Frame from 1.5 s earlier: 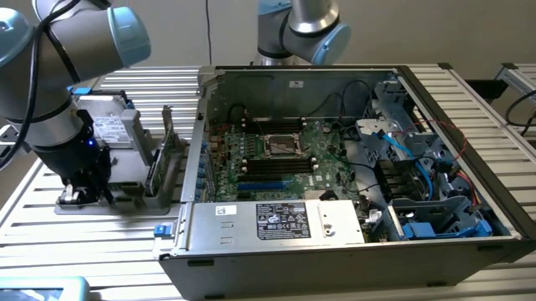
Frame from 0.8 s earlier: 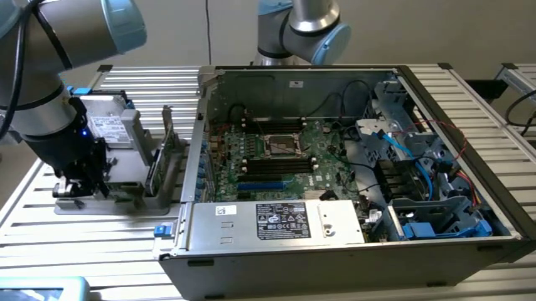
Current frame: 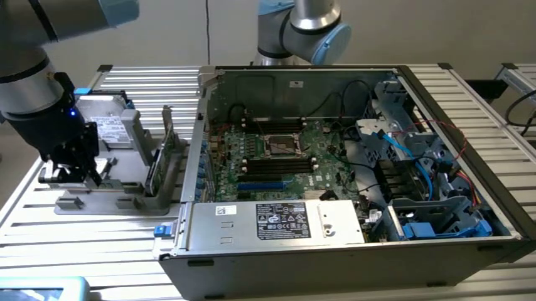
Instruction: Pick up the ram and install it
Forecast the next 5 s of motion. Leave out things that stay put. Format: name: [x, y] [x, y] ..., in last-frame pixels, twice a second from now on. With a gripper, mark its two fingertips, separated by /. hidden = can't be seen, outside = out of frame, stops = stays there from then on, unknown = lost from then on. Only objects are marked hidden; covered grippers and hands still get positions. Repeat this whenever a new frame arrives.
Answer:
green RAM stick: [85, 184] [83, 176] [82, 167] [81, 158] [84, 149] [88, 137] [97, 129] [112, 124] [127, 119] [141, 115] [157, 111]
gripper: [96, 184]/[95, 186] [92, 176]/[91, 178] [92, 168]/[91, 170] [93, 159]/[92, 160] [96, 149]/[95, 151] [102, 138]/[101, 140] [110, 127]/[109, 128] [123, 118]/[122, 119] [138, 113]/[137, 115] [154, 111]/[153, 113] [171, 111]/[170, 113]

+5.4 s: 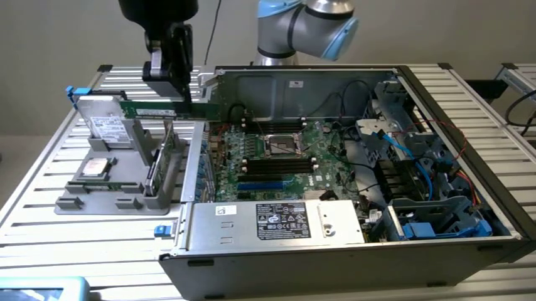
green RAM stick: [171, 110] [187, 110] [203, 109] [220, 109] [232, 104] [243, 99] [253, 96] [264, 95] [271, 95] [275, 95] [281, 93]
gripper: [184, 111]/[184, 112] [201, 110]/[201, 112] [217, 110]/[217, 111] [234, 109]/[234, 110] [247, 105]/[247, 107] [254, 99]/[254, 100] [267, 96]/[267, 97] [279, 95]/[279, 96] [283, 94]/[283, 95] [287, 94]/[287, 96] [294, 93]/[295, 94]

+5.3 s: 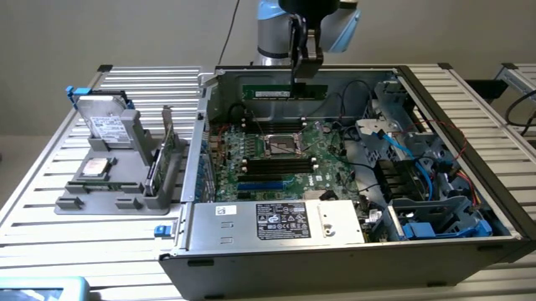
green RAM stick: [285, 92] [285, 91] [286, 90] [285, 89] [285, 89] [285, 92] [285, 95] [285, 99] [284, 104] [284, 107] [283, 108]
gripper: [296, 91]/[297, 93] [297, 90]/[298, 91] [297, 90]/[298, 91] [296, 88]/[297, 89] [296, 87]/[296, 88] [295, 90]/[296, 91] [296, 94]/[296, 95] [295, 99]/[296, 100] [295, 103]/[295, 104] stops

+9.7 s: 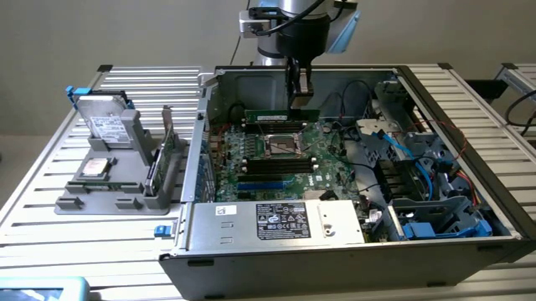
green RAM stick: [282, 116] [282, 119] [282, 122] [282, 125] [282, 128] [281, 130] [282, 133] [282, 135] [282, 139] [282, 142] [281, 144]
gripper: [293, 115]/[293, 116] [293, 117]/[293, 118] [292, 121]/[292, 122] [292, 124]/[292, 125] [292, 126]/[292, 128] [292, 129]/[292, 130] [292, 131]/[292, 133] [292, 134]/[292, 136] [291, 138]/[292, 139] [292, 140]/[292, 142] [291, 143]/[292, 144]

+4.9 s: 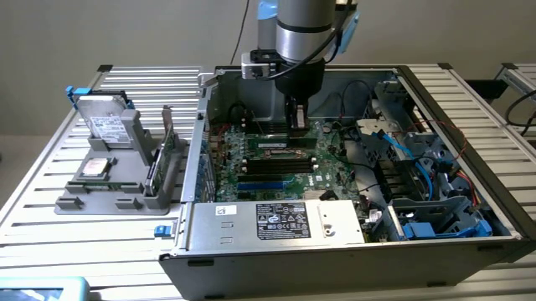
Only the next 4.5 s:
green RAM stick: [281, 144] [281, 145] [281, 146] [281, 147] [281, 149] [281, 149] [281, 151] stops

